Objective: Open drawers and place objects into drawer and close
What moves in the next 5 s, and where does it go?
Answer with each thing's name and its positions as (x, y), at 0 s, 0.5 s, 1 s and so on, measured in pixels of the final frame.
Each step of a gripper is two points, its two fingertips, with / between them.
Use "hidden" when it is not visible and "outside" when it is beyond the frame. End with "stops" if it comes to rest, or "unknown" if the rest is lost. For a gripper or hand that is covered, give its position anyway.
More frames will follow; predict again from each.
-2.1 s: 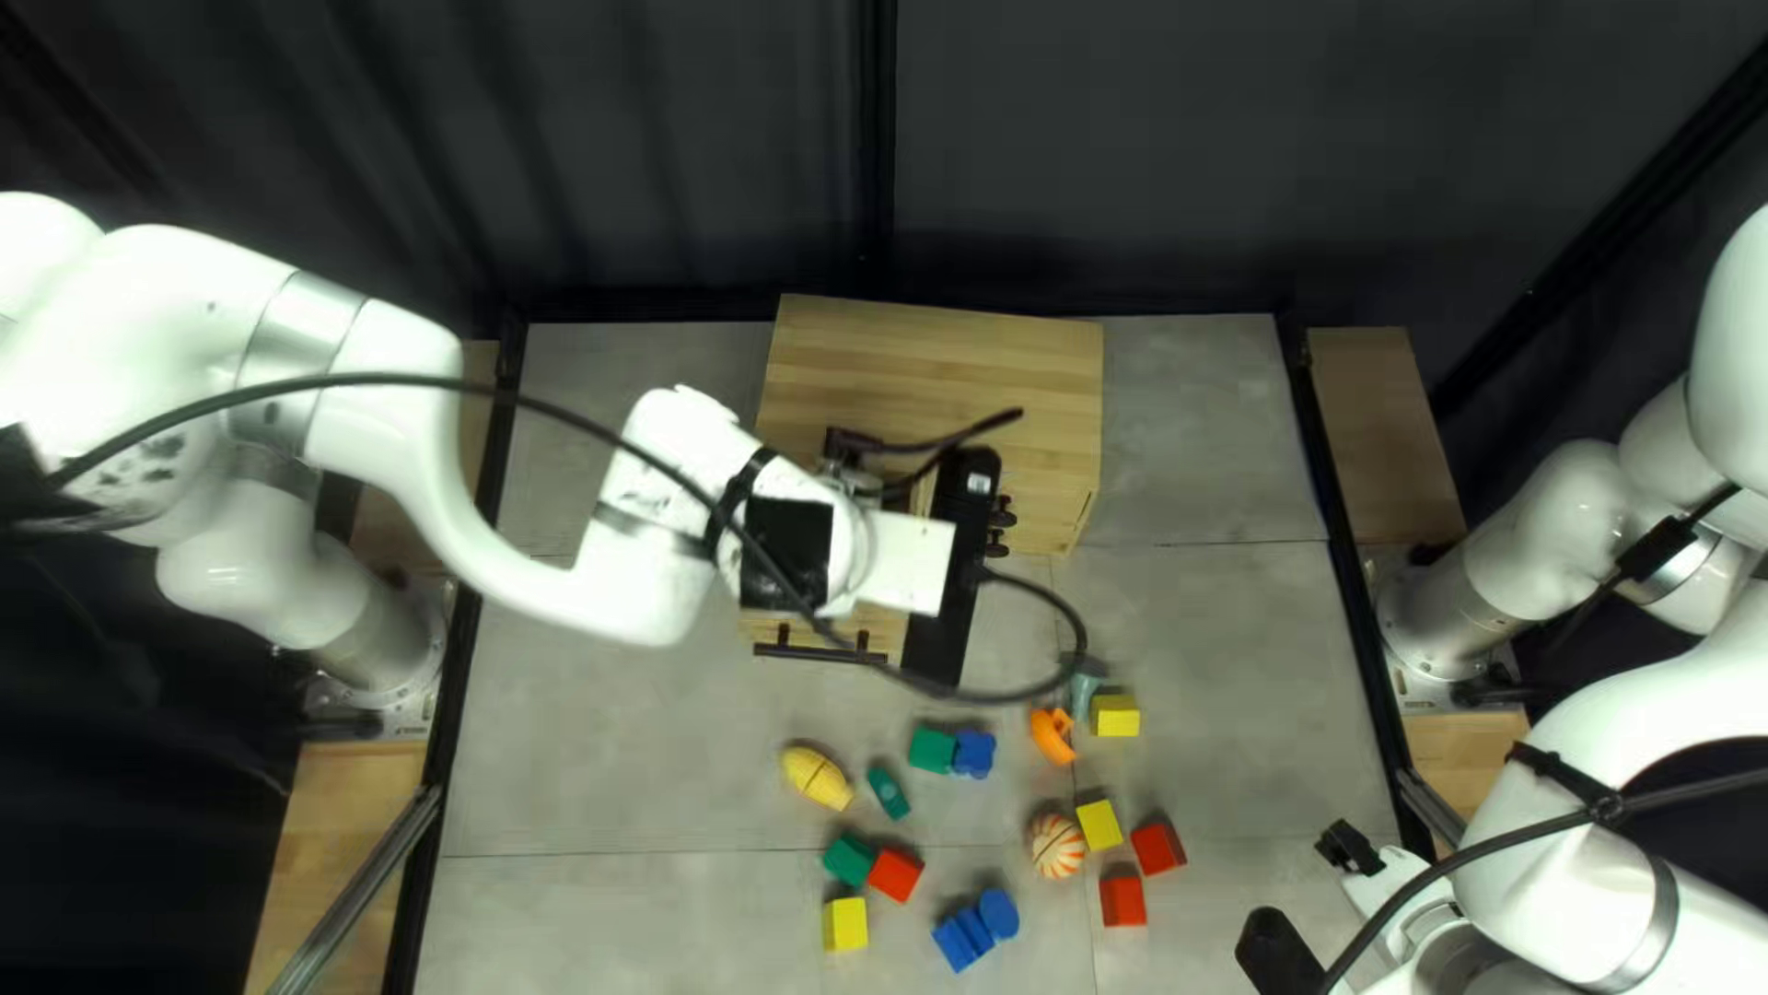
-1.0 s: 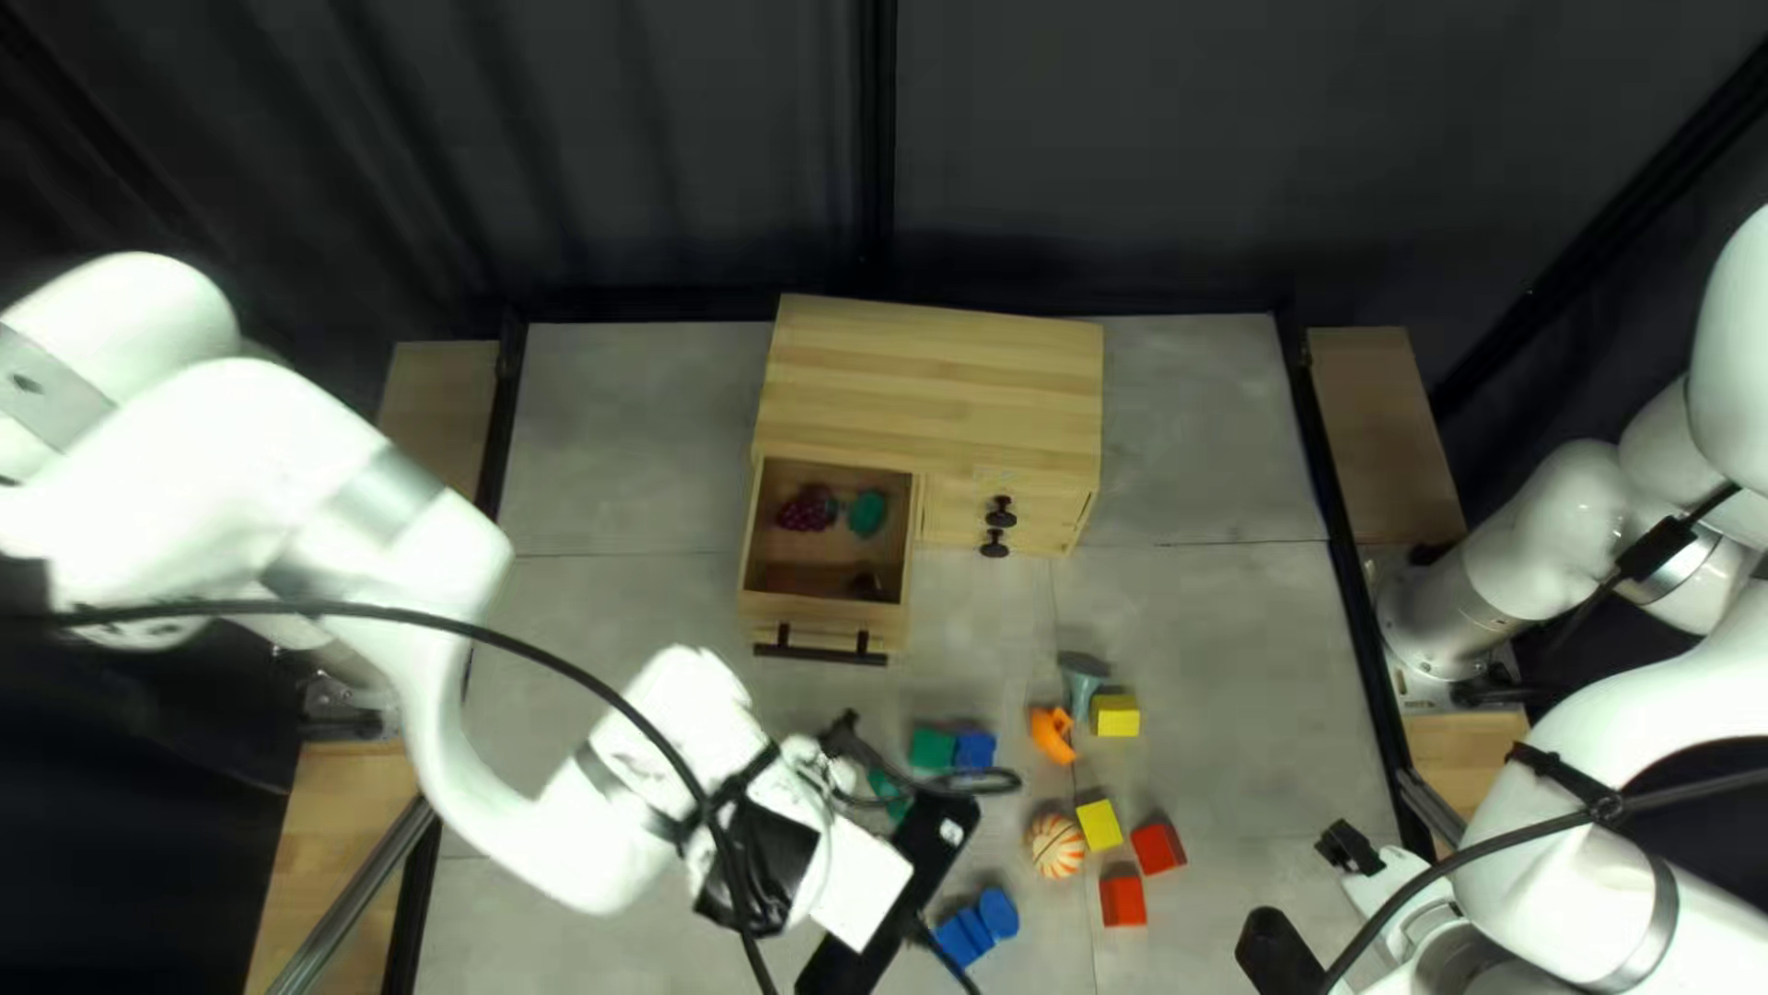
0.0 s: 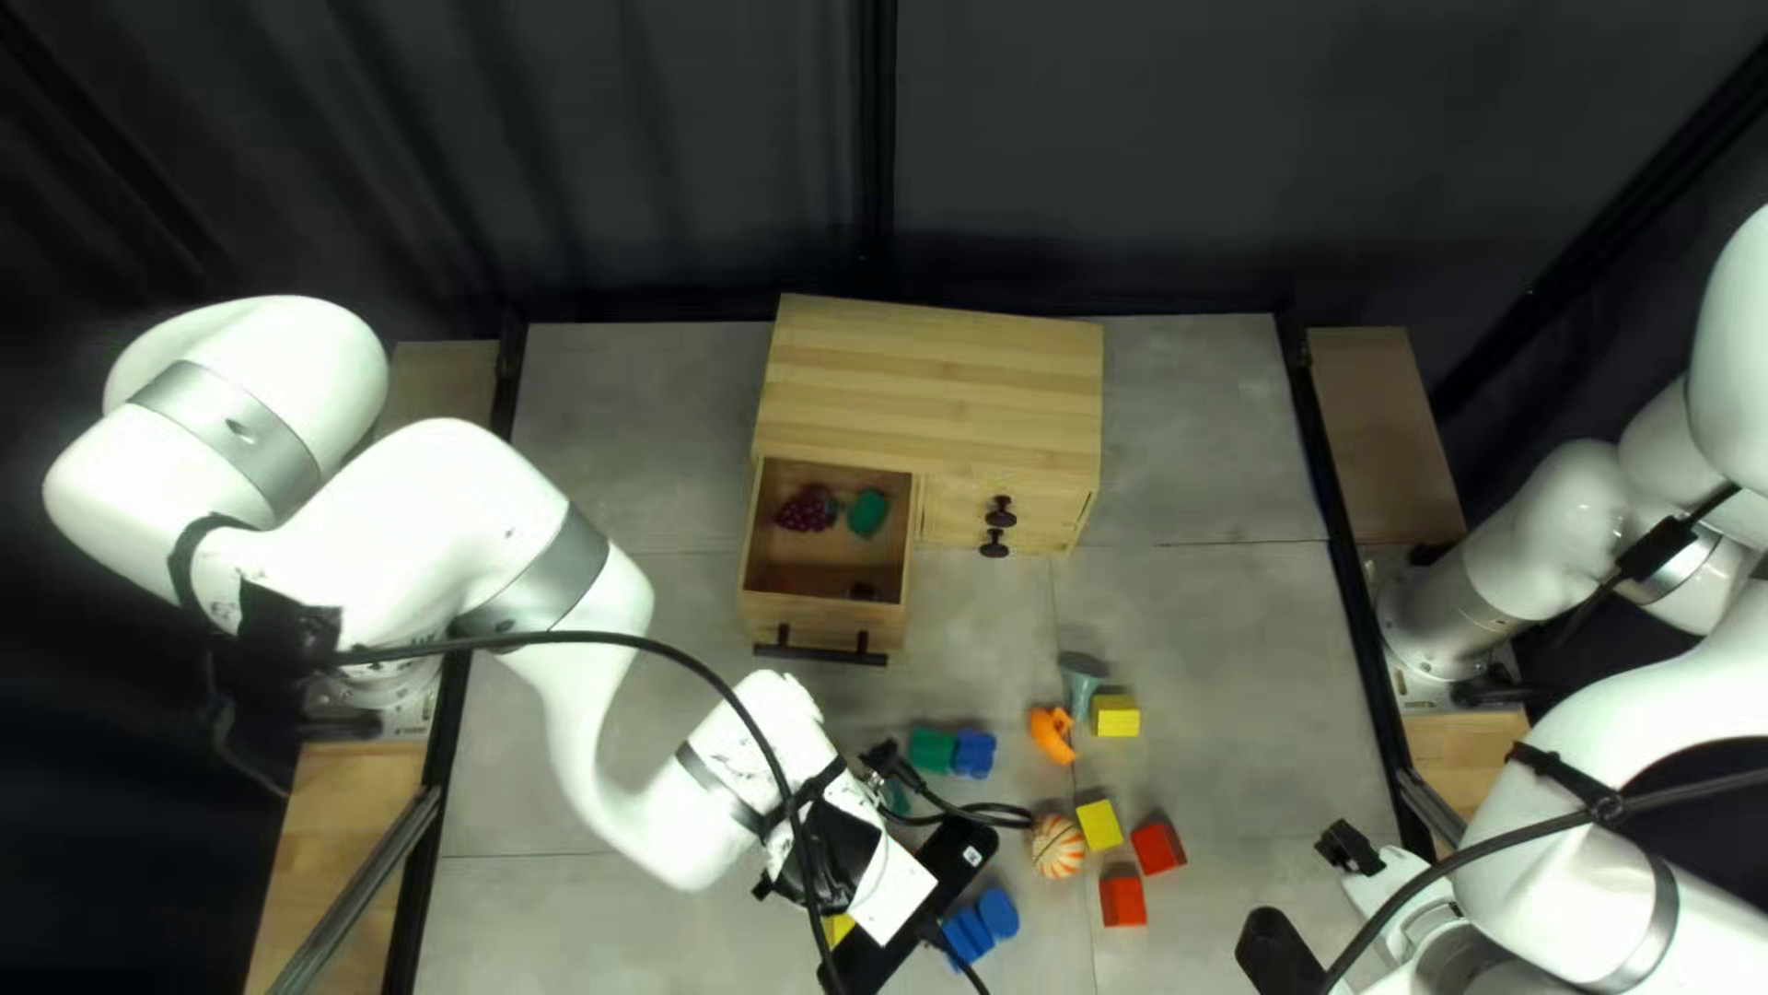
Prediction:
left gripper: (779, 846)/(845, 760) (779, 846)/(846, 759) (779, 846)/(847, 758) (779, 846)/(848, 757) (774, 836)/(840, 745) (778, 822)/(842, 739) (797, 801)/(832, 753) (789, 769)/(822, 723) (789, 714)/(819, 665) (810, 612)/(830, 560) (792, 644)/(822, 538)

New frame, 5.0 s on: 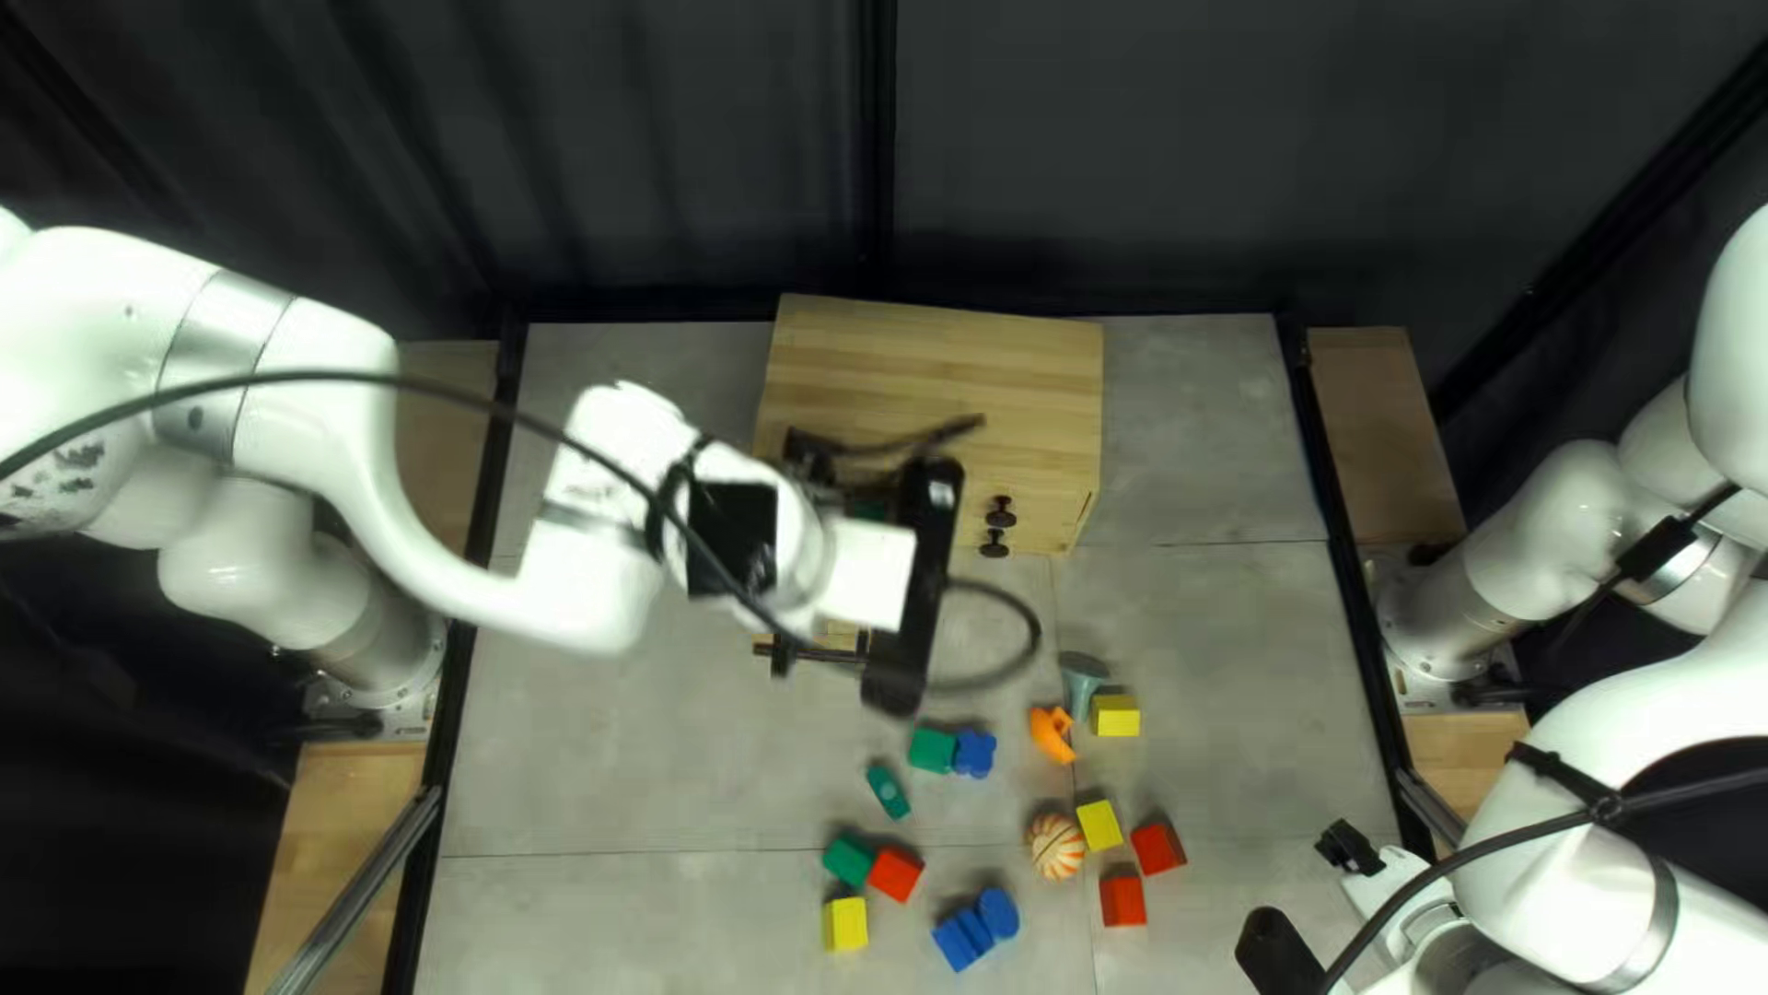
left gripper: (793, 622)/(821, 514) (780, 898)/(842, 809) (790, 978)/(848, 893) (807, 978)/(853, 887) (825, 978)/(858, 880) (834, 973)/(857, 876) (839, 950)/(851, 897) (840, 964)/(851, 914) (838, 819)/(840, 769) (836, 668)/(828, 616) (841, 605)/(811, 510)

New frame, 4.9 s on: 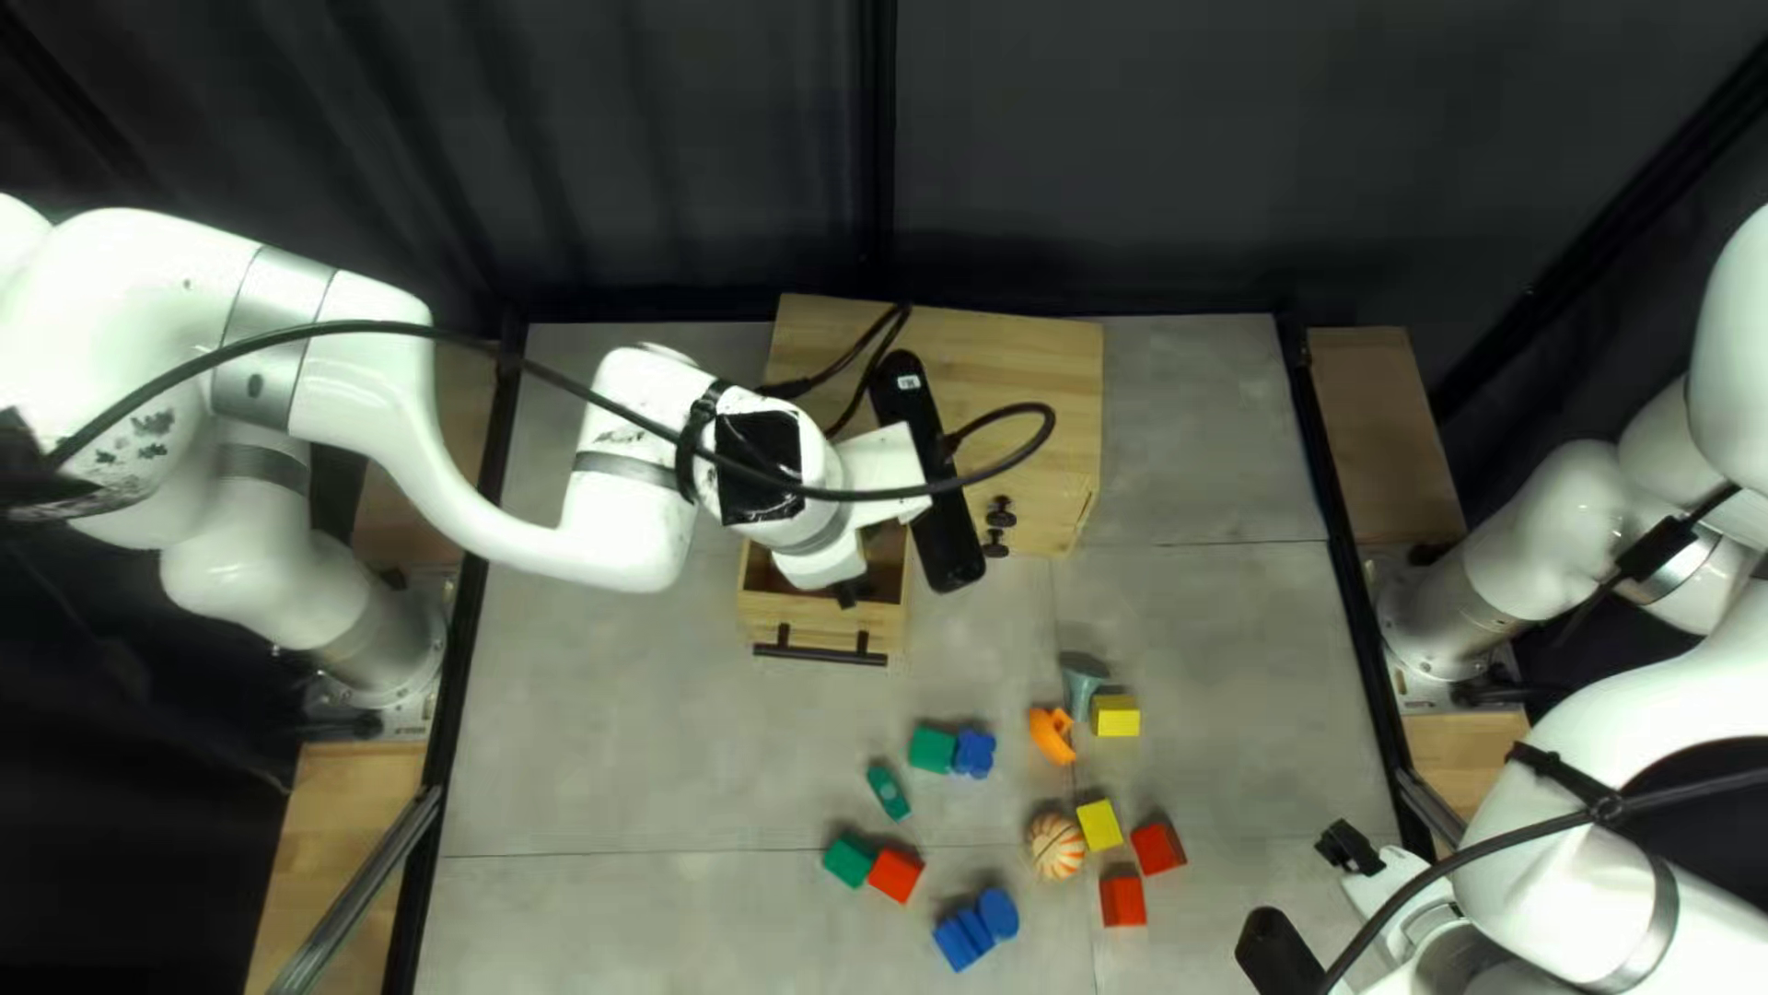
left gripper: (843, 597)/(812, 506) (835, 645)/(804, 532) (782, 882)/(807, 774) (801, 912)/(843, 818) (815, 914)/(869, 826) (820, 905)/(875, 819) (831, 887)/(865, 833) (825, 837)/(851, 790) (813, 771)/(838, 716) (803, 663)/(826, 578) (782, 696)/(798, 586)

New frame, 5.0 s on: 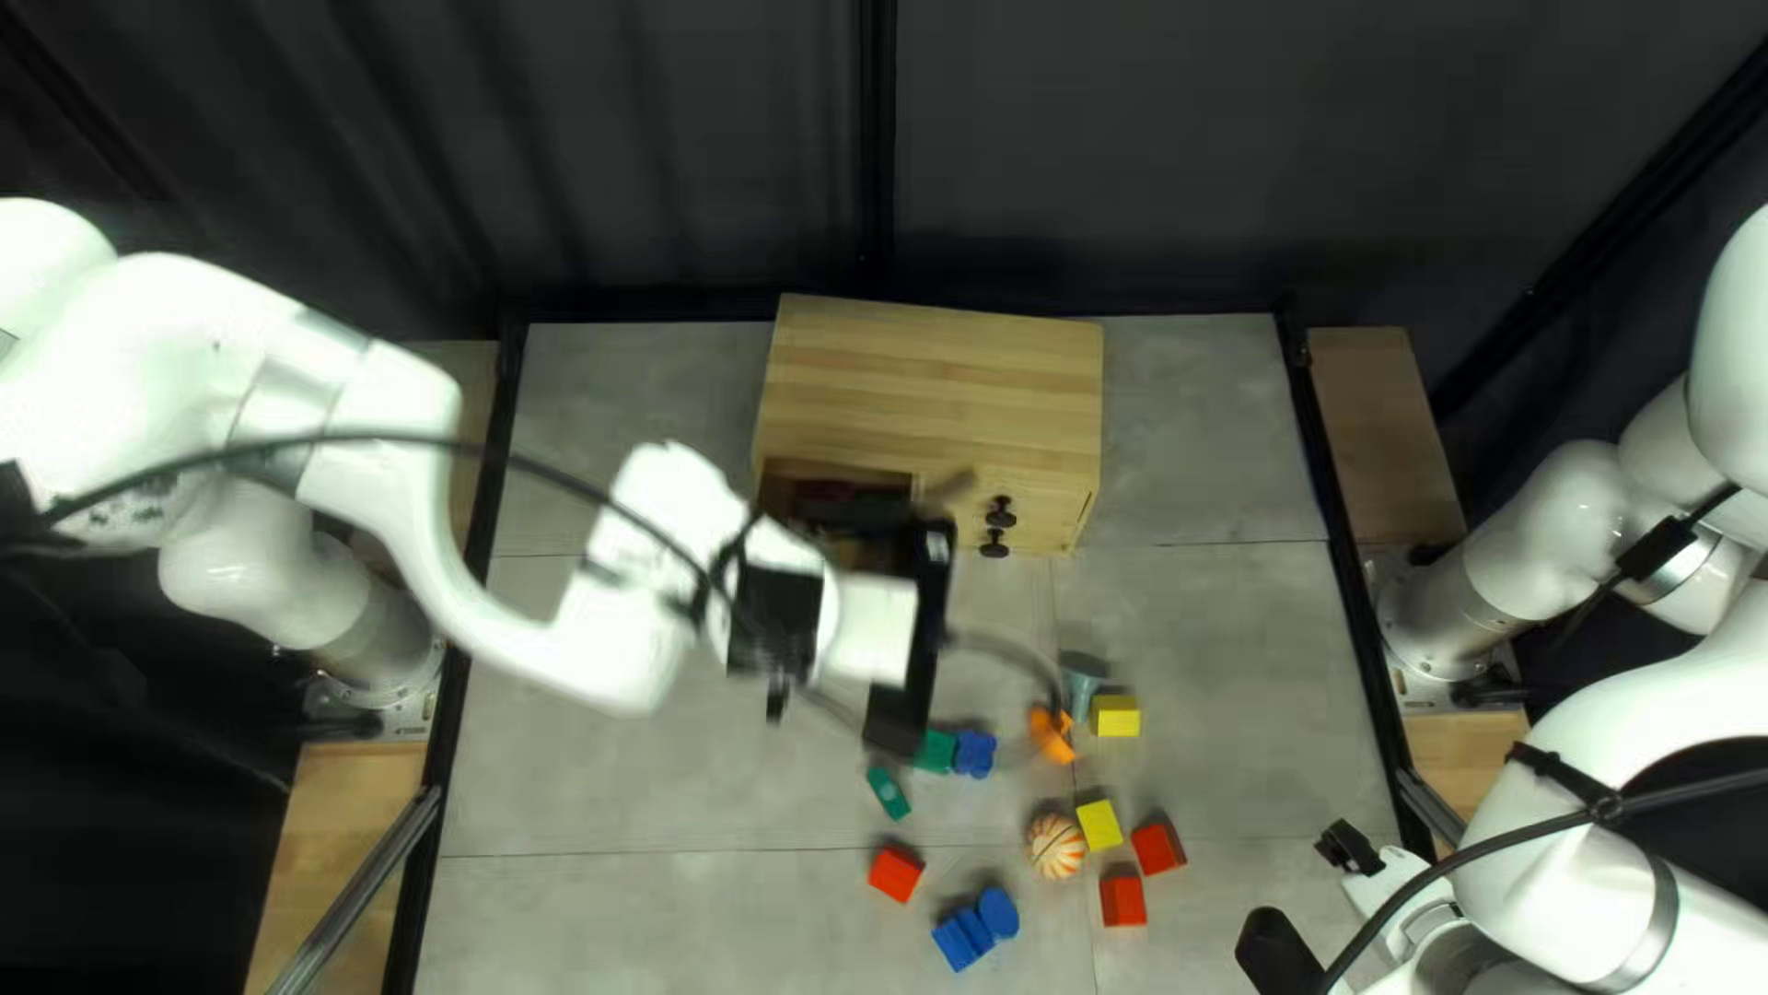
red cube: (895, 873) (895, 873) hidden hidden hidden hidden hidden hidden hidden hidden (801, 542)
left gripper: (782, 696)/(798, 586) (806, 917)/(859, 822) (840, 940)/(903, 857) (858, 921)/(922, 838) (869, 908)/(919, 842) (877, 894)/(910, 850) (848, 868)/(881, 824) (823, 675)/(850, 628) (816, 595)/(835, 530) (815, 637)/(838, 530) (812, 786)/(859, 690)

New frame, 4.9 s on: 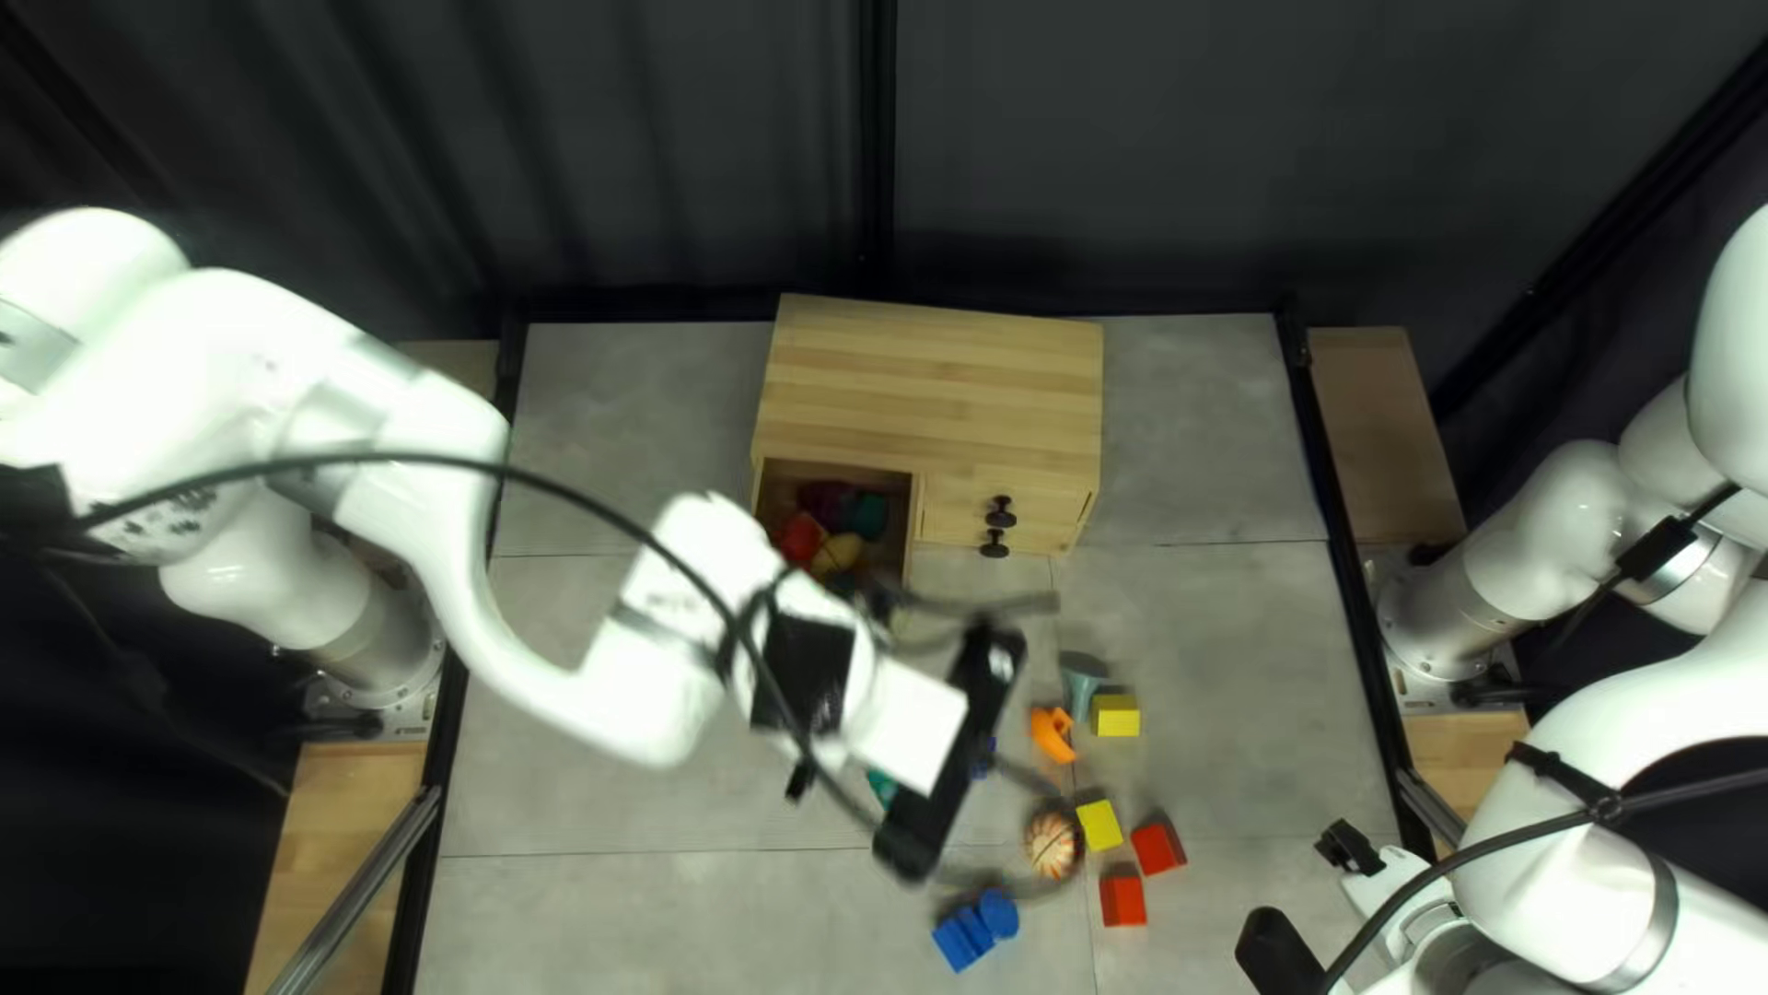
left gripper: (804, 746)/(843, 644) (835, 903)/(910, 828) (843, 876)/(928, 813) (845, 836)/(933, 781) (848, 821)/(934, 771) (858, 812)/(920, 776) (868, 804)/(907, 781) (872, 805)/(905, 786) (874, 810)/(908, 791) (891, 823)/(924, 801) (875, 673)/(905, 646)

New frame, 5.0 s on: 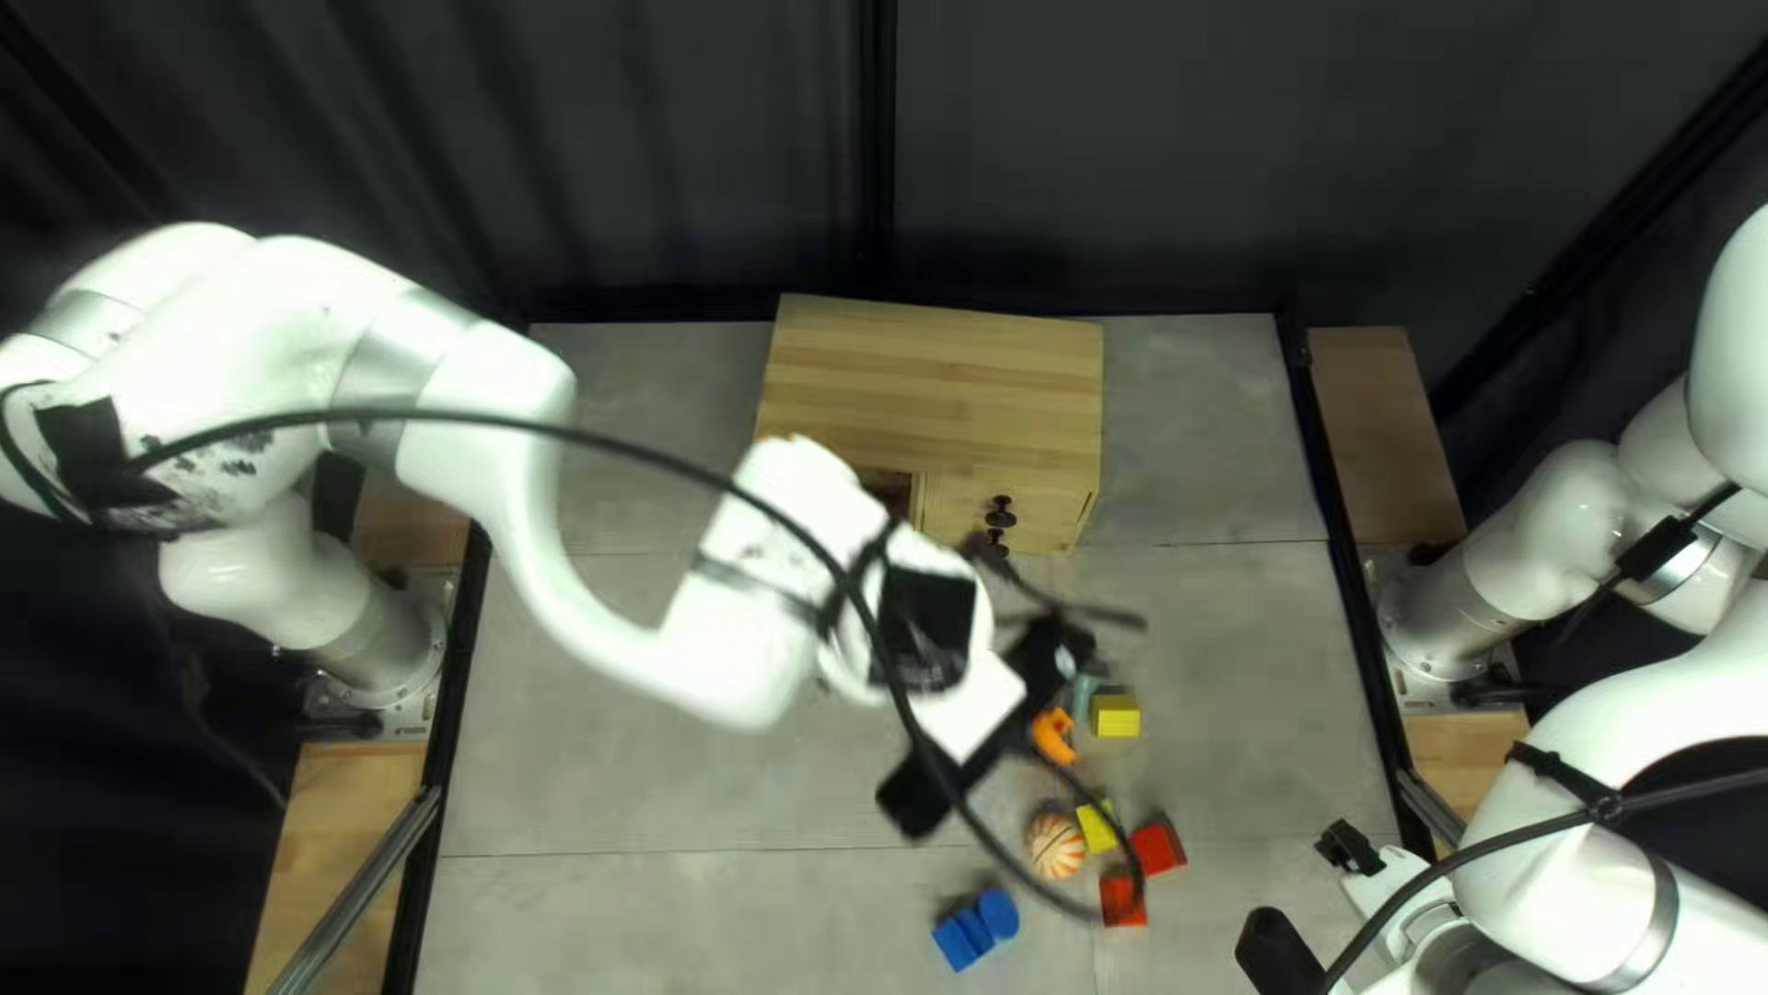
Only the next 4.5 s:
left gripper: (873, 661)/(903, 633) (838, 570)/(863, 529) (773, 735)/(843, 644) (641, 915)/(721, 829) outside outside outside outside outside outside
right gripper: (1329, 840)/(1389, 942) (1329, 840)/(1389, 942) (1329, 840)/(1389, 942) (1329, 840)/(1389, 942) (1329, 840)/(1389, 942) (1329, 840)/(1389, 942) (1297, 813)/(1353, 917) (1167, 700)/(1202, 812) (1111, 662)/(1127, 776) (1102, 660)/(1113, 773)

